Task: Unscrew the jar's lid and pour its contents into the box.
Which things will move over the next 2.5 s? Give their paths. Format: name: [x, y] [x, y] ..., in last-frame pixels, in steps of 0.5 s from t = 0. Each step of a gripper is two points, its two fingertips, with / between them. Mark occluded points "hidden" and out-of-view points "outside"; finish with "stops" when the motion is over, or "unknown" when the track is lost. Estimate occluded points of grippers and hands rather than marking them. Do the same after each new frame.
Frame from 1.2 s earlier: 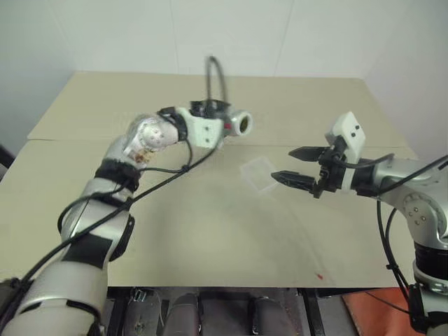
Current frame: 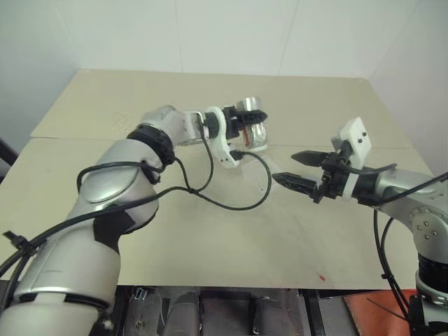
silver can-shaped jar with red stripe: [252, 124] [210, 122] [200, 147] [200, 156] [201, 160] [202, 164]
left gripper: [267, 116]/[255, 118] [205, 113]/[217, 132] [191, 145]/[213, 155] [180, 158]/[201, 172] [167, 167]/[184, 188] [155, 176]/[168, 204]

